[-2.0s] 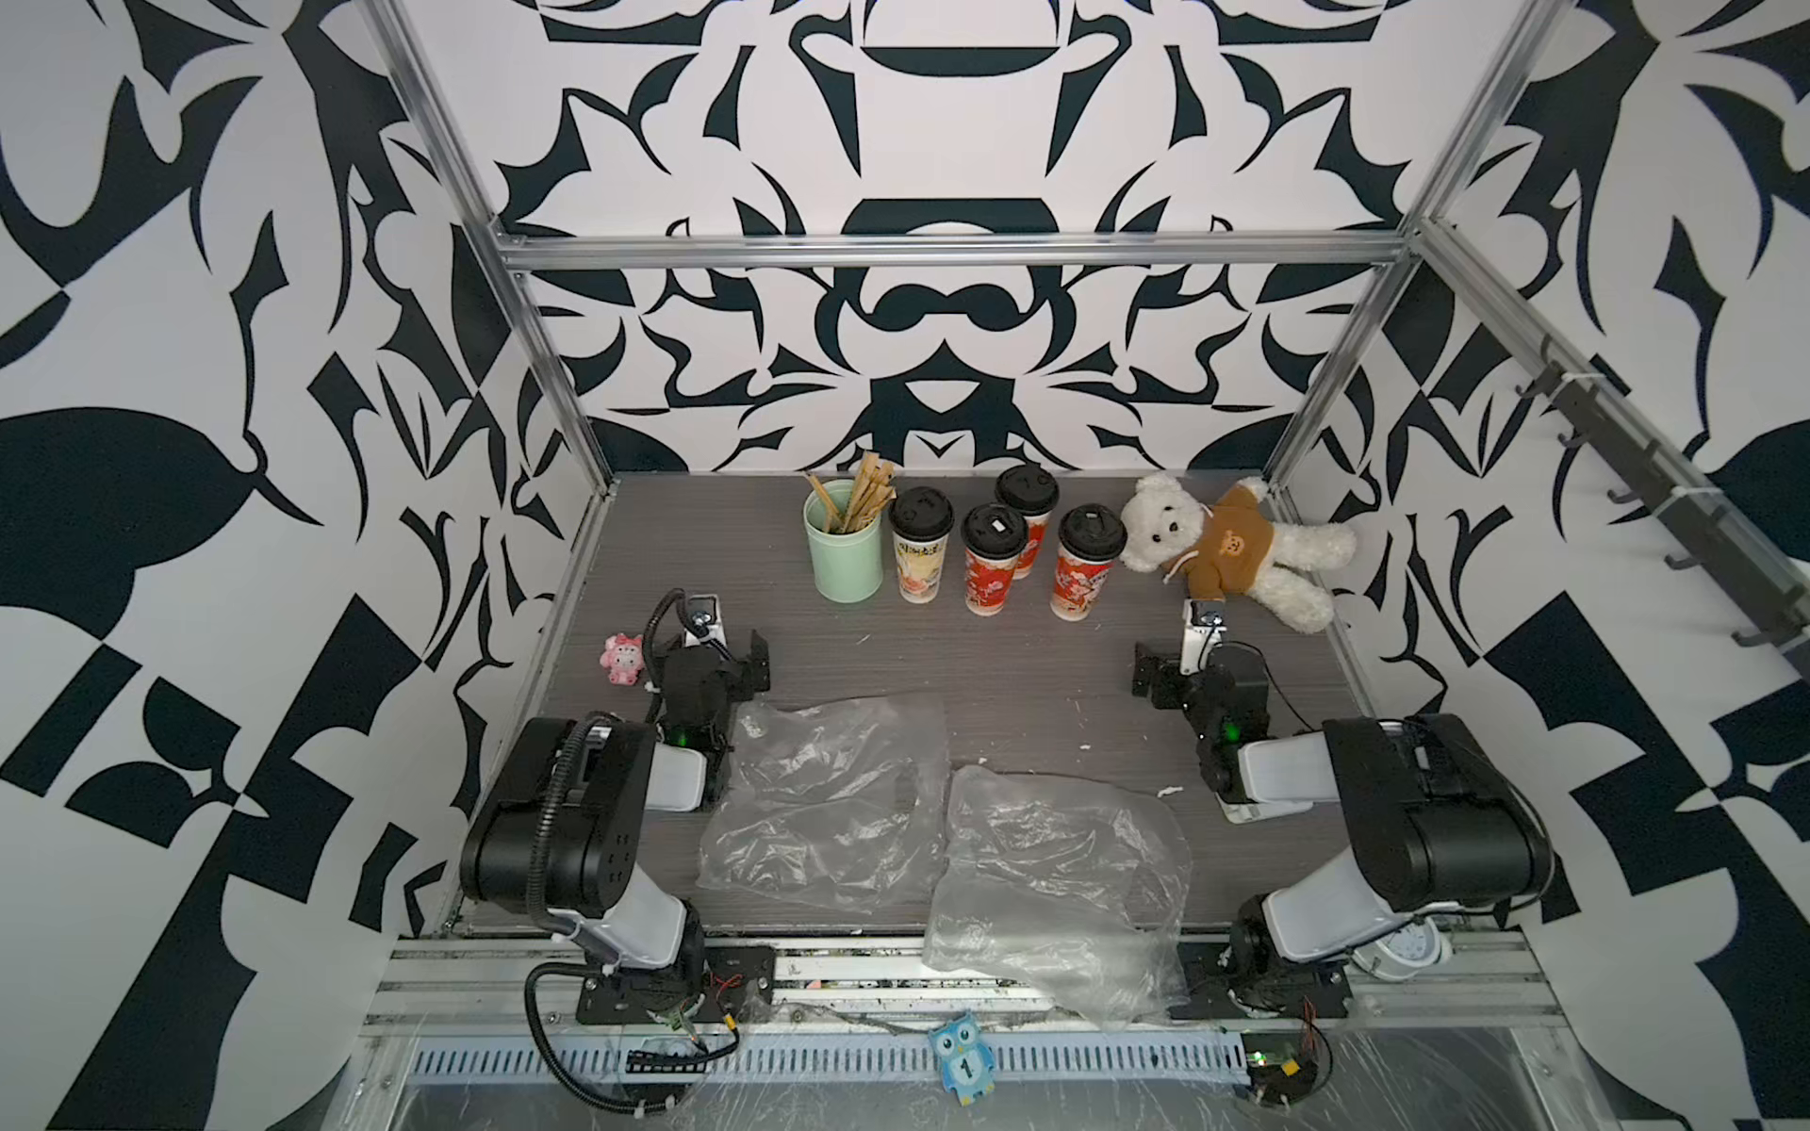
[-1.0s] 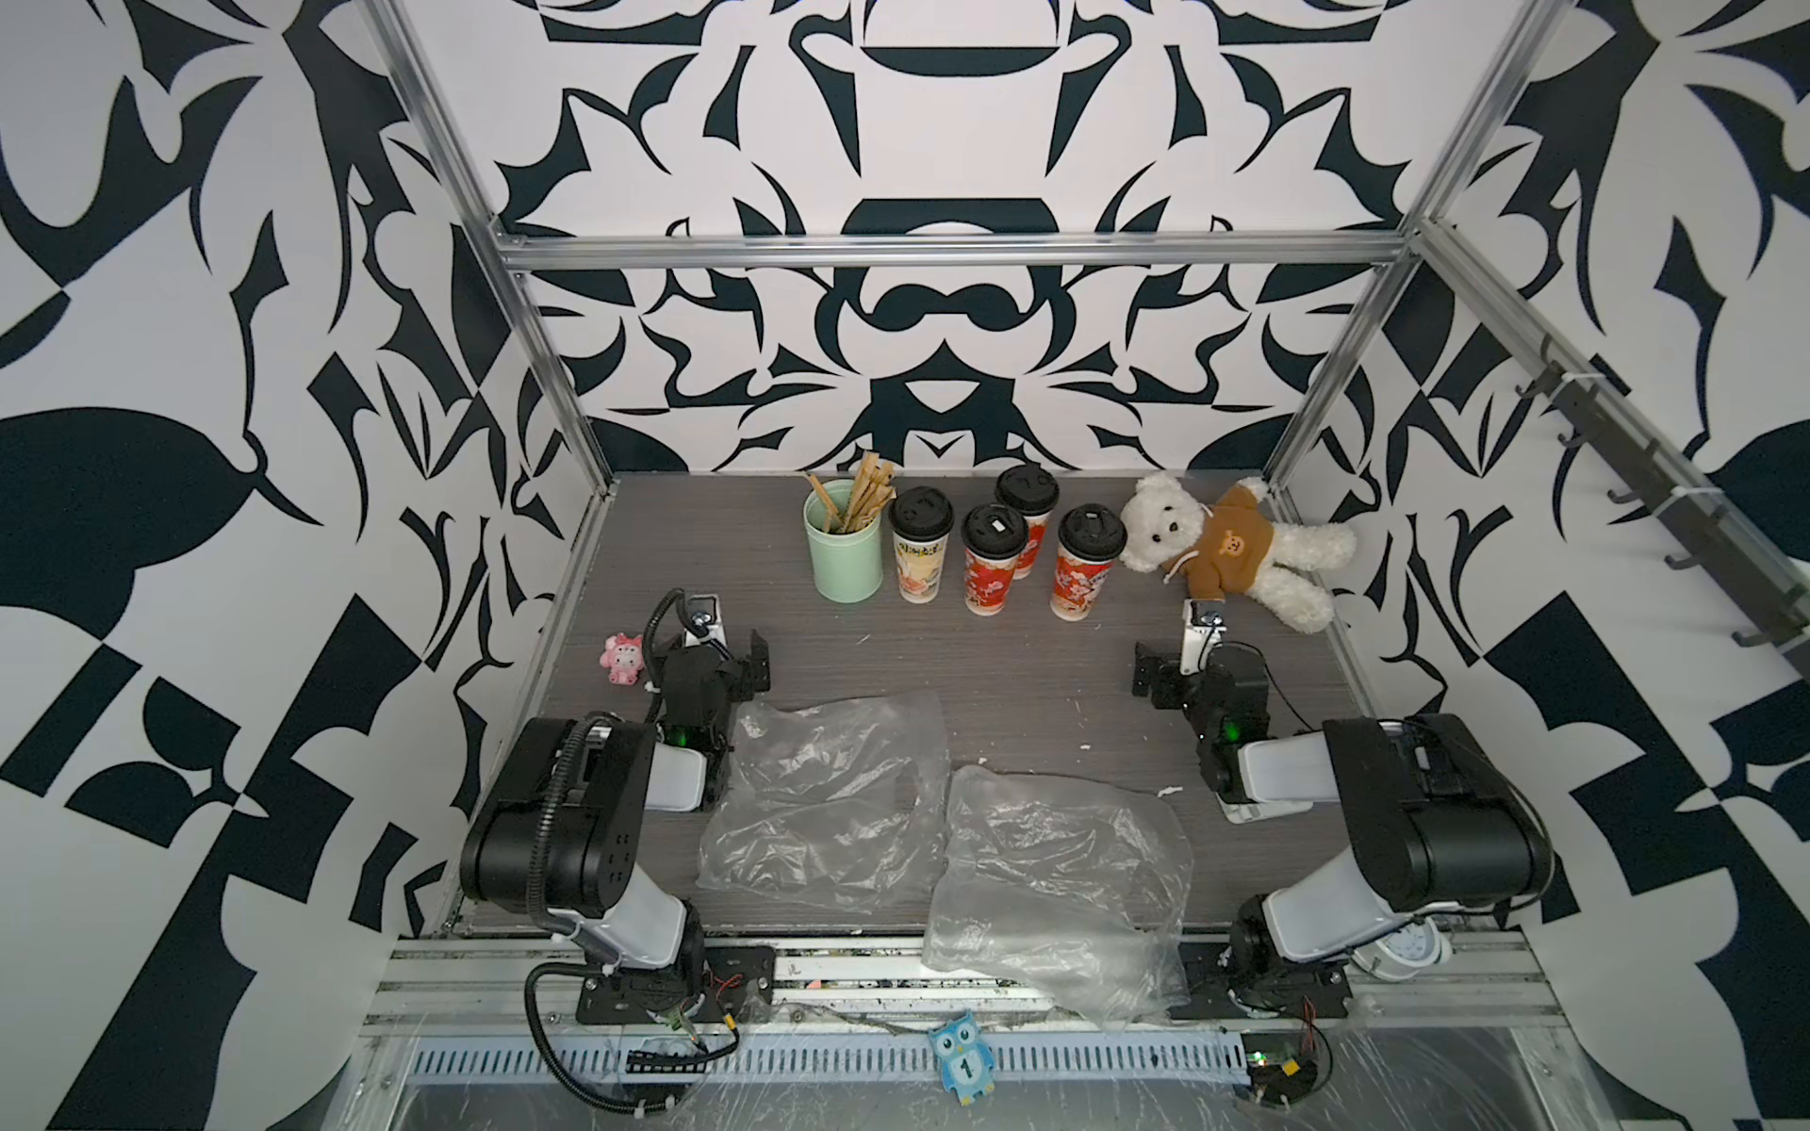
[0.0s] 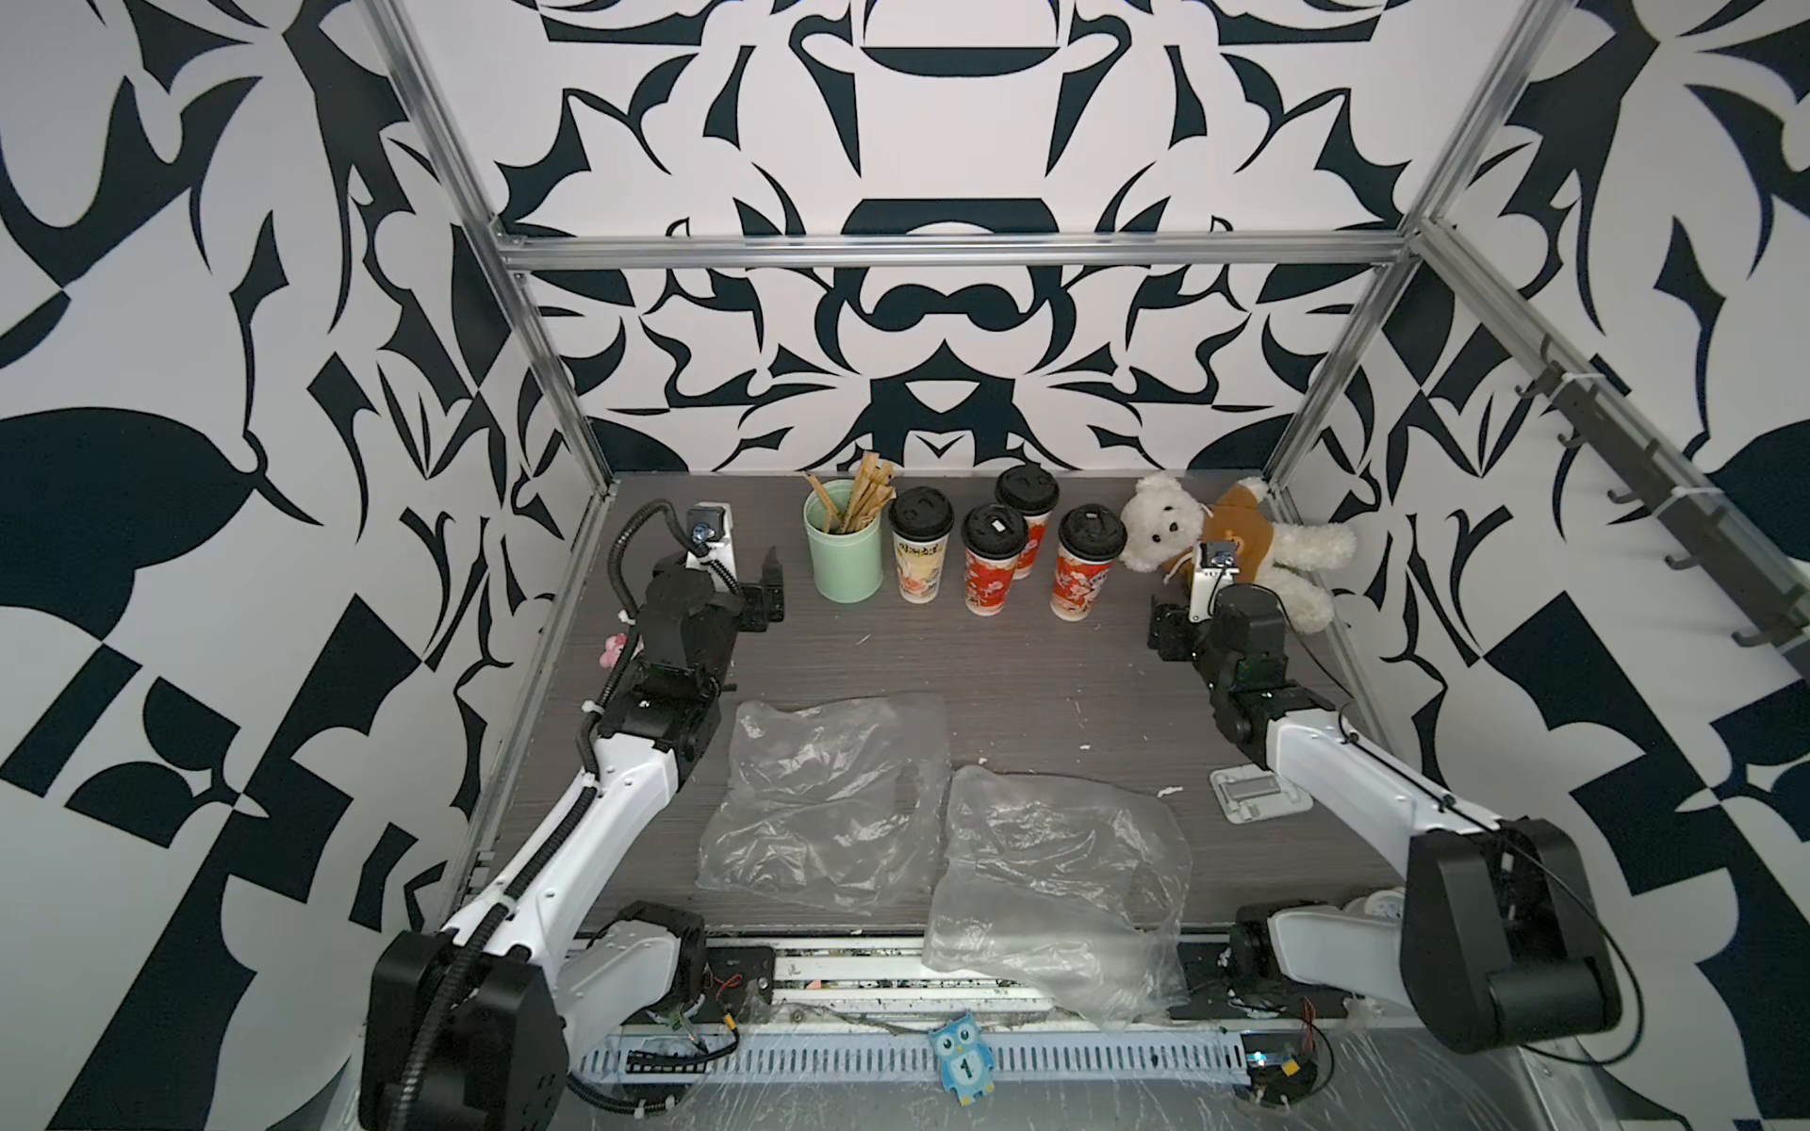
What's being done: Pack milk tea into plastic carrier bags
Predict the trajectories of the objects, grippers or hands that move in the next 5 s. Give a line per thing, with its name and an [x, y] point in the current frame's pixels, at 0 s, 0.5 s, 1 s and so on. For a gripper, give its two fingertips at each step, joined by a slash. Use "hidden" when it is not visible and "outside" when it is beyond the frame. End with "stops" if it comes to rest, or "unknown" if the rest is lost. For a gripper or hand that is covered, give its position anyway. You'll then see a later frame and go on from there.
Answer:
clear plastic bag: [1058, 885] [1058, 885] [1058, 885] [1055, 887] [1053, 890] [1046, 893] [1036, 879] [1045, 805] [1082, 733] [1100, 698] [1101, 703]
left gripper: [772, 554]/[690, 554] [895, 673]/[856, 655] [955, 755]/[928, 736] [956, 775]/[928, 761] [954, 787]/[925, 772] [952, 793]/[924, 779] [947, 796]/[919, 782] [945, 792]/[916, 778] [945, 792]/[916, 778] [947, 796]/[919, 782] [946, 804]/[919, 793]
right gripper: [1157, 599]/[1225, 599] [1124, 599]/[1152, 630] [1080, 640]/[1104, 680] [1076, 753]/[1100, 799] [1105, 834]/[1116, 882] [1098, 883]/[1098, 916] [1080, 877]/[1077, 893] [1085, 775]/[1086, 788] [1124, 718]/[1126, 730] [1143, 687]/[1148, 700] [1132, 683]/[1176, 701]

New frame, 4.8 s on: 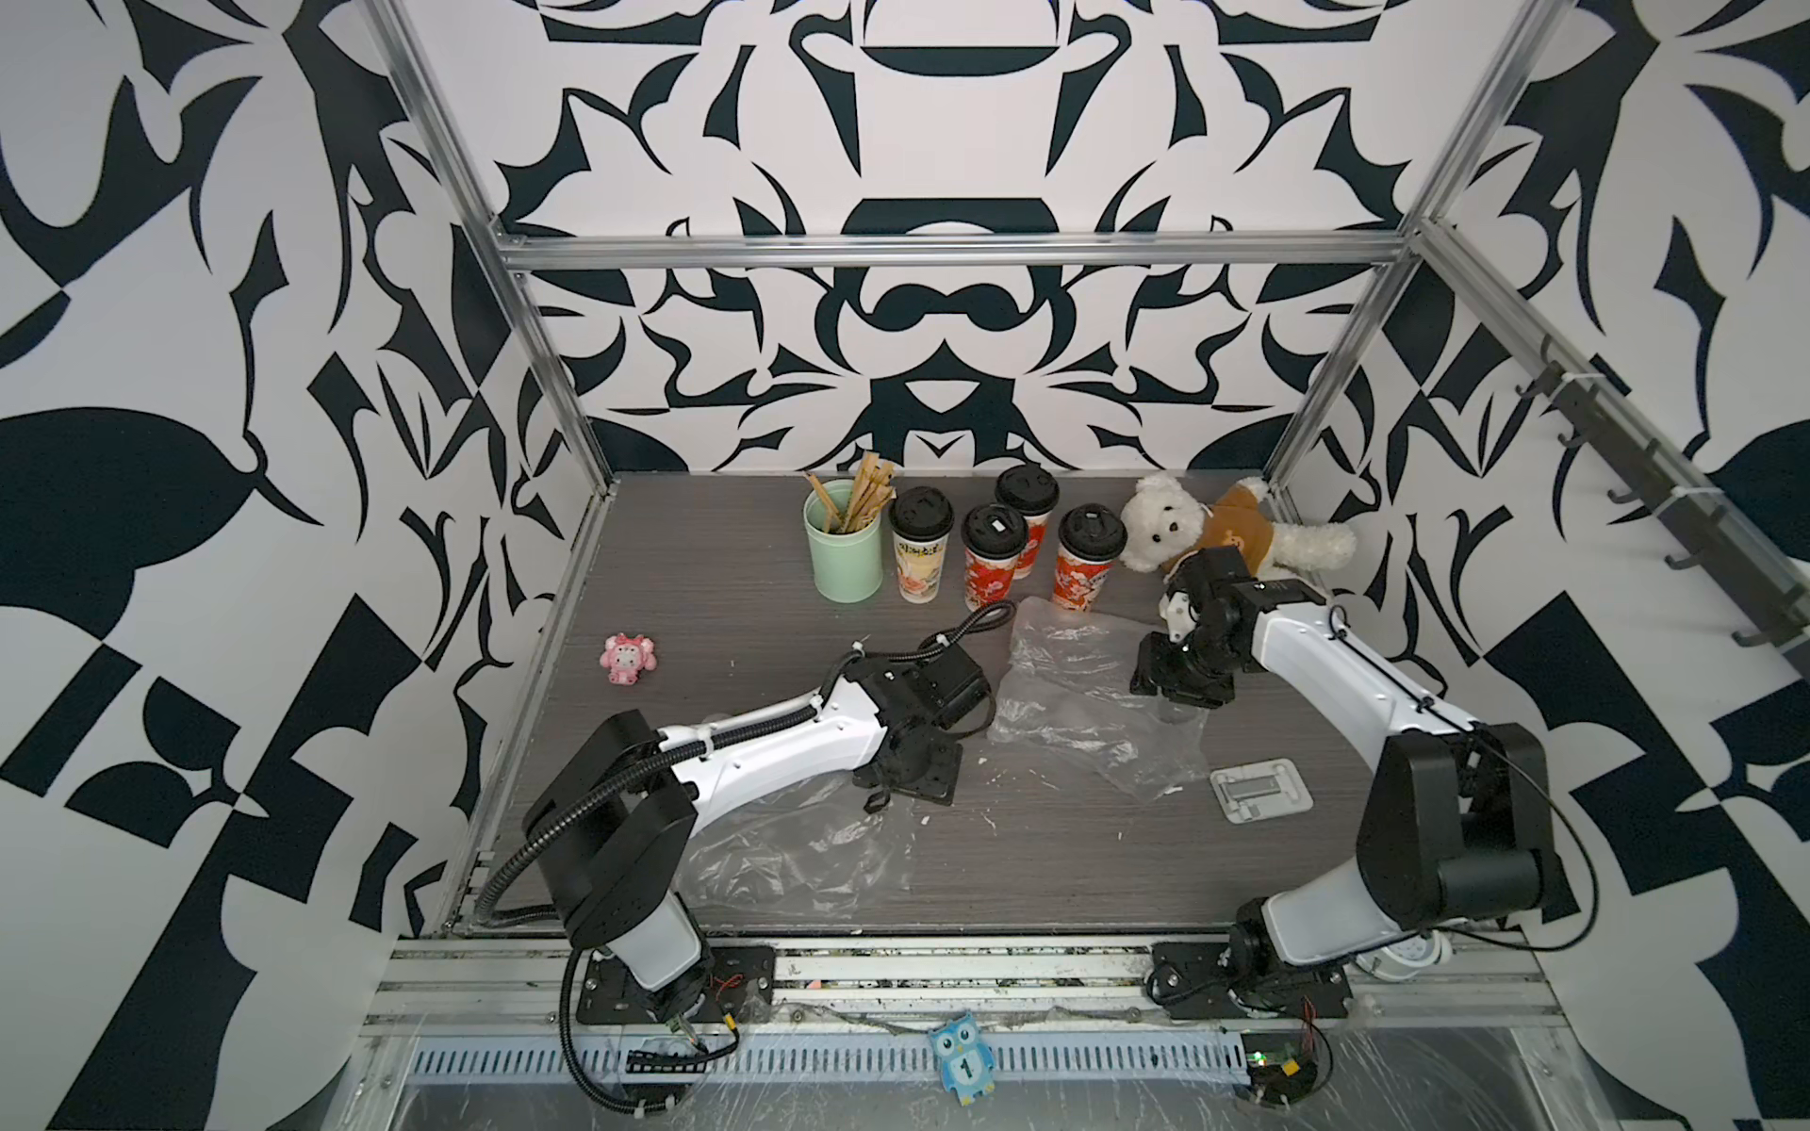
clear plastic bag: [806, 823] [812, 831] [831, 815] [860, 784] [883, 767] [906, 755] stops
clear plastic bag: [1103, 696] [1099, 714] [1093, 733] stops
left gripper: [947, 806]/[916, 792] [943, 802]/[924, 796] [941, 775]/[930, 769] [939, 732]/[935, 722] [936, 711]/[933, 700] [931, 696]/[928, 685] [925, 685]/[922, 676] [927, 680]/[924, 672] stops
right gripper: [1131, 687]/[1176, 704] [1133, 677]/[1176, 696] [1110, 704]/[1147, 725] [1069, 756]/[1099, 778] [1064, 748]/[1085, 778] [1068, 726]/[1081, 763] [1067, 593]/[1084, 632] [1064, 525]/[1096, 559] [1060, 520]/[1109, 546] stops

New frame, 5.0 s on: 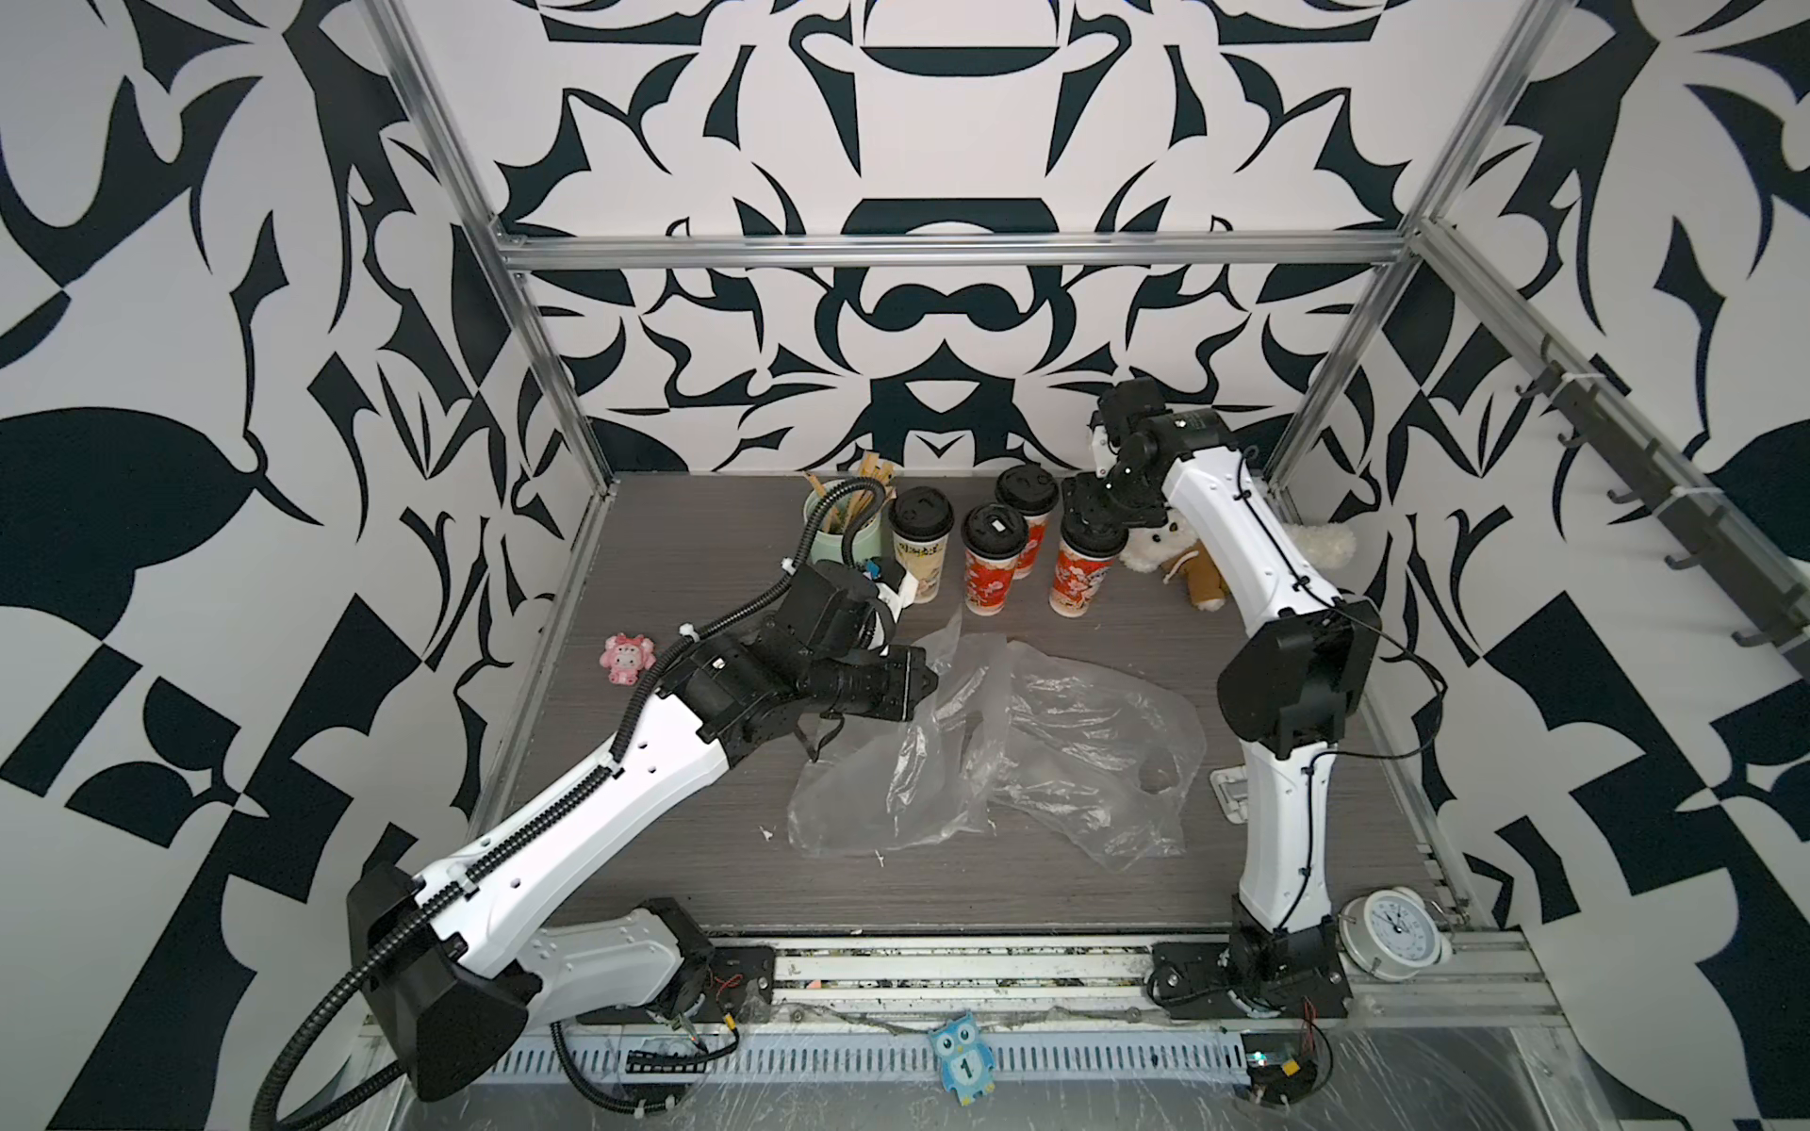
clear plastic bag: [905, 746] [905, 746] [917, 734] [928, 721] [937, 712] [943, 701] [924, 687] [909, 676] [908, 668] [916, 654] [917, 656]
red milk tea cup with black lid: [1086, 557] [1088, 553] [1099, 531] [1111, 540] [1081, 577] [1043, 603] [1018, 621] [998, 640] [973, 656] [950, 677] [926, 702]
left gripper: [939, 681]/[936, 673] [939, 681]/[936, 673] [945, 669]/[942, 660] [954, 648]/[951, 639] [958, 636]/[955, 627] [959, 624]/[956, 616] [952, 611]/[949, 602] [939, 607]/[934, 598] [935, 606]/[929, 598] stops
right gripper: [1063, 515]/[1114, 540] [1068, 508]/[1119, 533] [1088, 481]/[1132, 521] [1117, 489]/[1145, 546] [1103, 518]/[1125, 588] [1069, 539]/[1093, 612] [1043, 556]/[1070, 628] [1023, 573]/[1052, 645] [993, 590]/[1023, 662] [962, 617]/[991, 686] [935, 649]/[963, 715]

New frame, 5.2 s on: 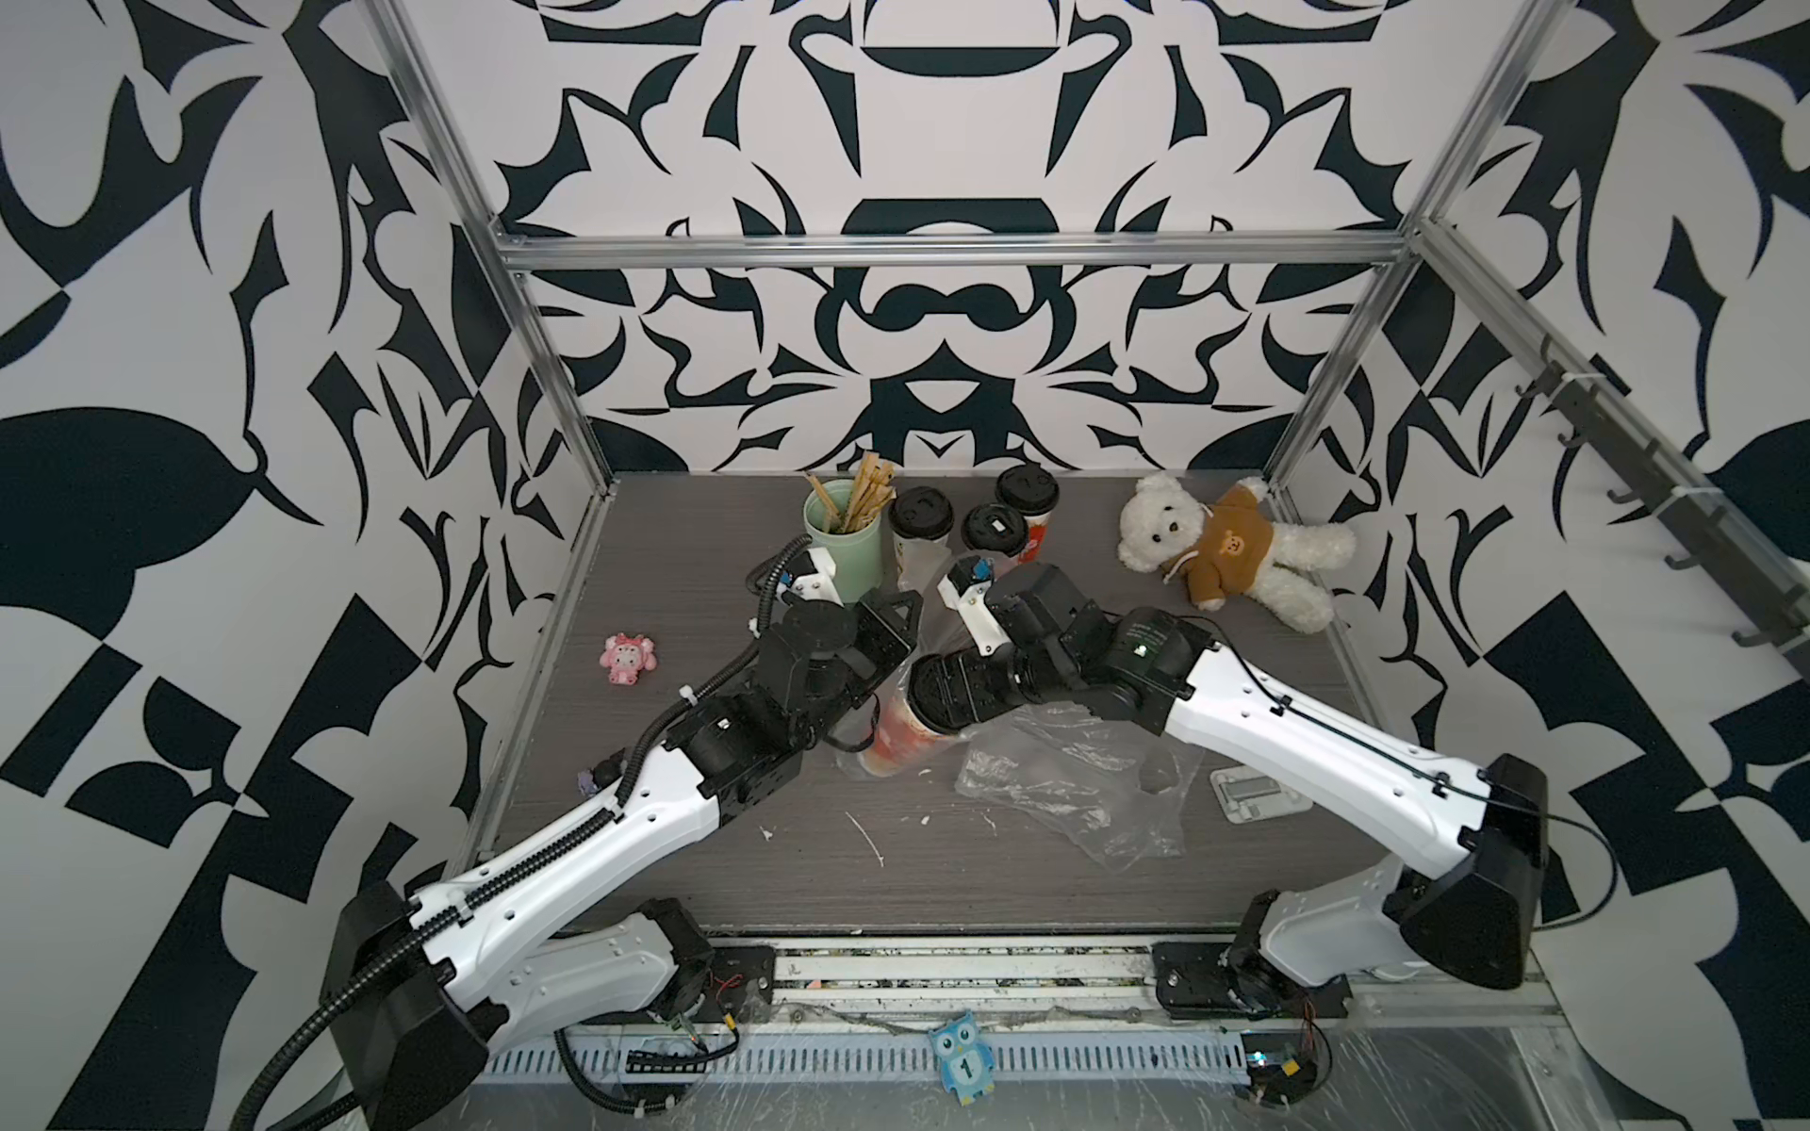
clear plastic bag: [914, 662] [918, 664] [928, 679] [924, 702] [917, 711] [915, 711] [920, 705] stops
red milk tea cup with black lid: [916, 713] [916, 721] [928, 742] [931, 765] stops
left gripper: [922, 602]/[916, 594] [904, 604]/[898, 596] [879, 617]/[873, 608] [867, 633]/[861, 624] [863, 641]/[857, 632] [864, 643]/[858, 634] [868, 647]/[863, 639] stops
right gripper: [925, 662]/[953, 727] [915, 676]/[943, 734] [911, 697]/[951, 744] [902, 719]/[949, 762] [888, 728]/[936, 773] [880, 719]/[932, 769] [913, 659]/[953, 709] [995, 541]/[1018, 594] [971, 511]/[1006, 547] stops

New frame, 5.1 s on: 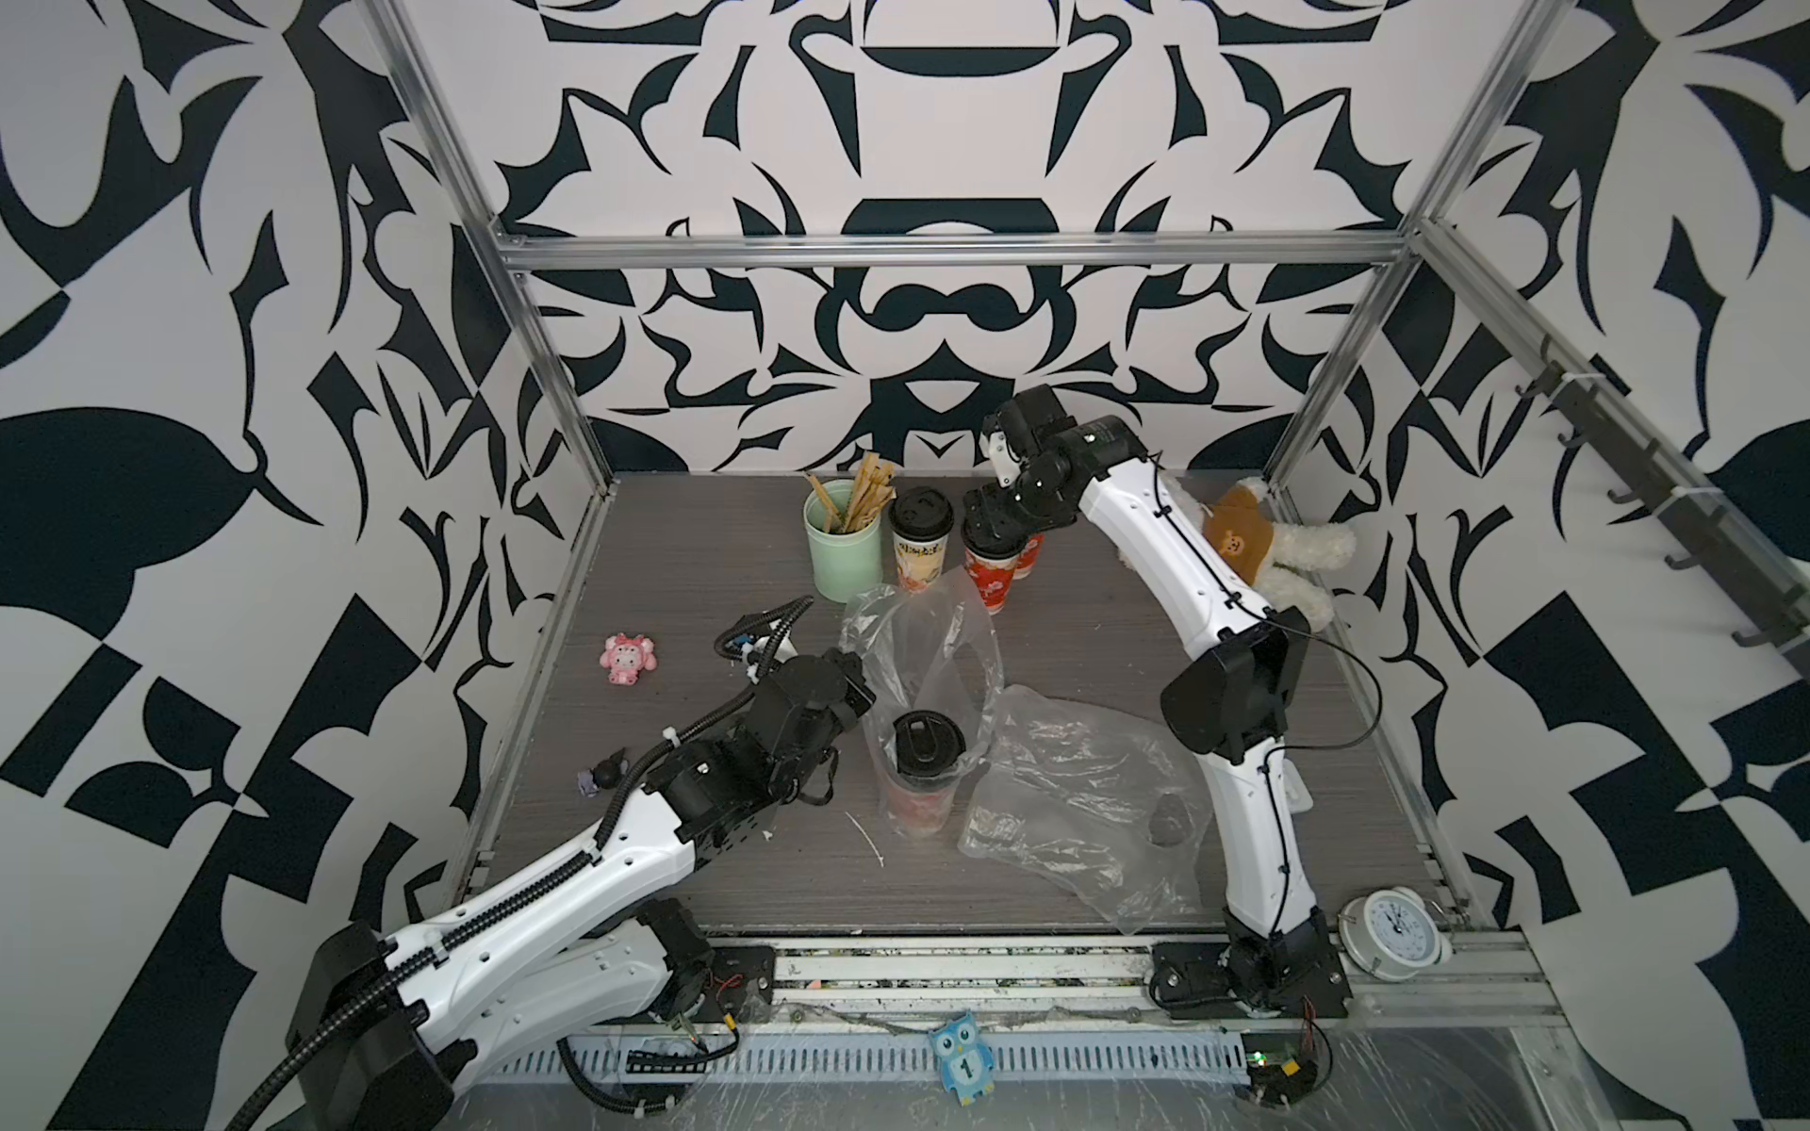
red milk tea cup with black lid: [990, 557] [990, 558] [995, 558] [1007, 546] [1014, 524] [973, 538] [923, 587] [927, 602] [931, 611] [912, 633] [903, 658]
right gripper: [961, 517]/[1013, 543] [963, 523]/[1014, 546] [970, 520]/[1020, 544] [984, 499]/[1033, 535] [1008, 470]/[1048, 531] [993, 475]/[1027, 559] [919, 524]/[963, 590] [910, 549]/[960, 598] [907, 564]/[961, 609] [883, 591]/[937, 632] [870, 619]/[924, 656]

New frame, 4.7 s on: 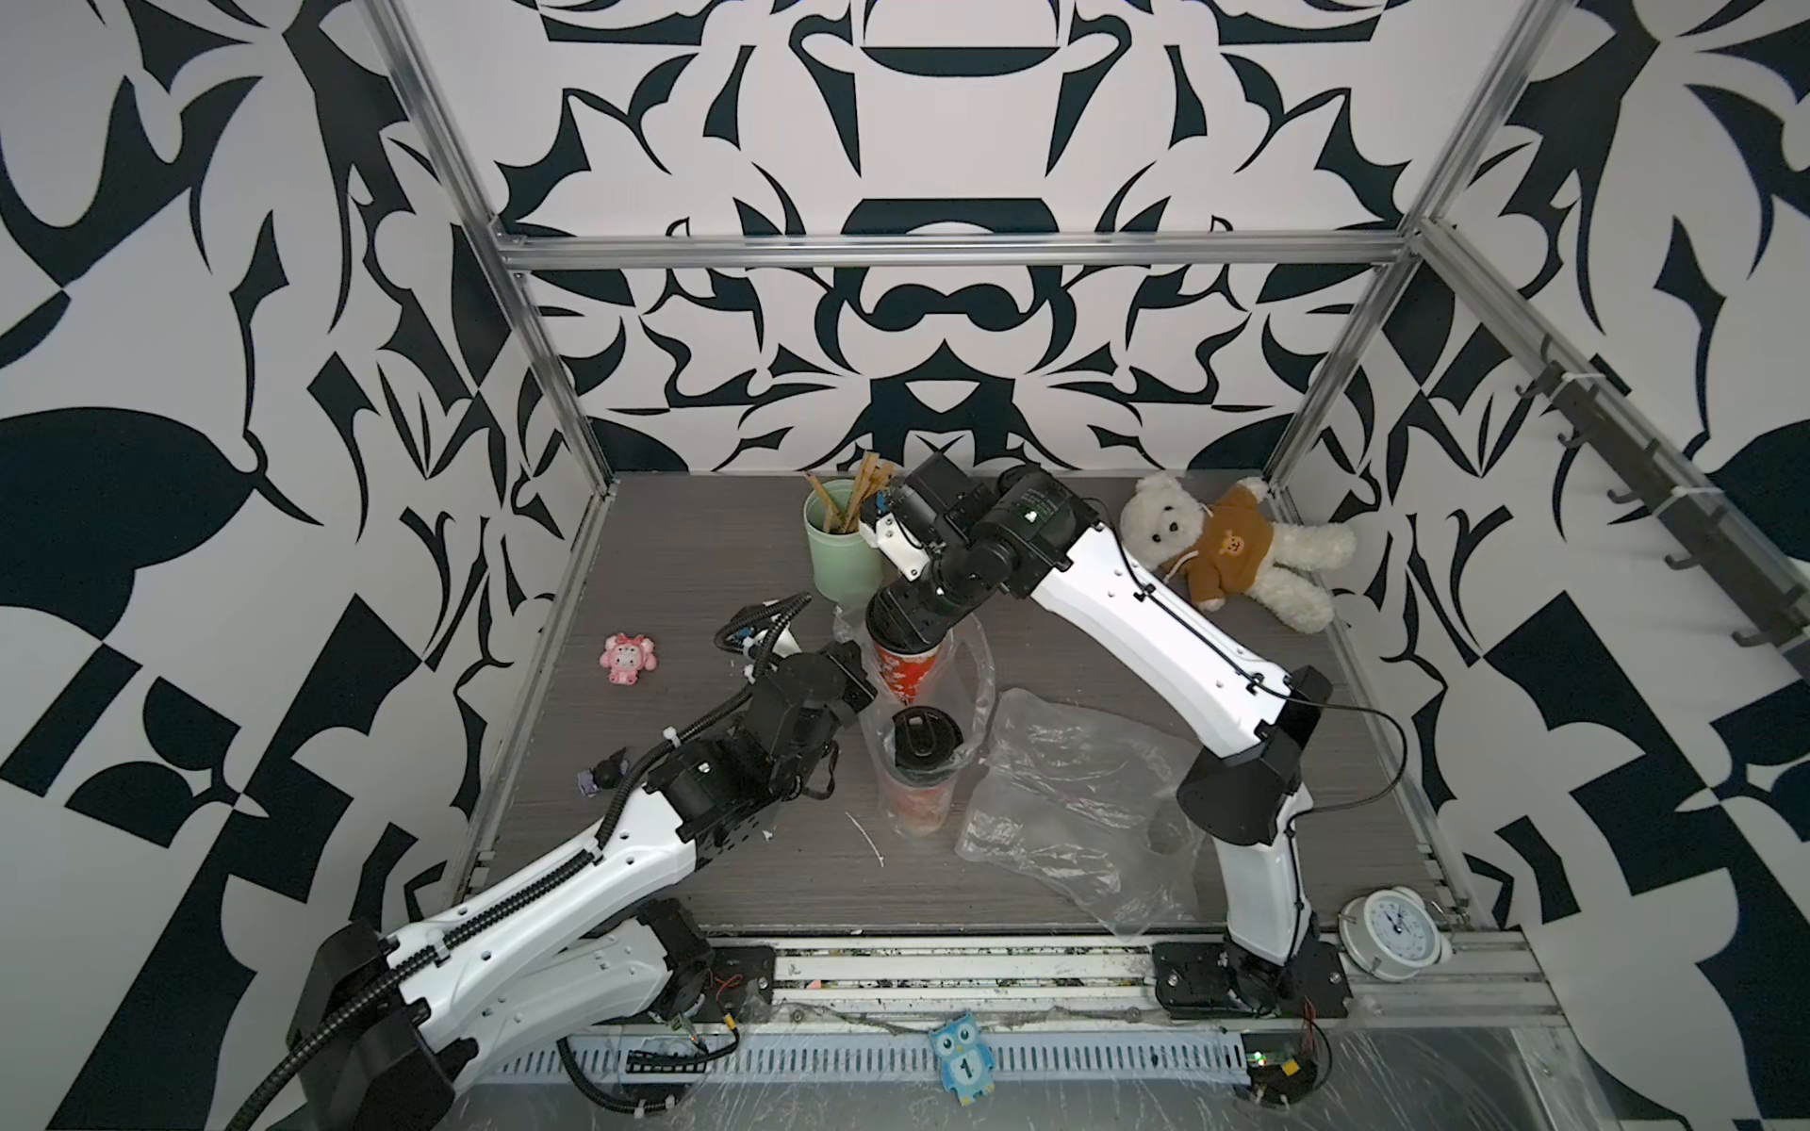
clear plastic bag: [1086, 803] [1084, 805] [1081, 821] [1077, 841] [1071, 854] [1068, 858] [1067, 859] [1068, 850] [1071, 831] [1077, 812] [1072, 817]
red milk tea cup with black lid: [905, 642] [901, 668] stops
right gripper: [874, 602]/[928, 642] [868, 631]/[922, 666] [860, 644]/[916, 681] [857, 638]/[908, 679] [962, 653]/[1007, 701] [1022, 706]/[1061, 754] [1023, 769]/[1057, 811] [1037, 788]/[1063, 819] [1059, 756]/[1078, 779] [1070, 717]/[1089, 741] [1048, 810]/[1078, 843]

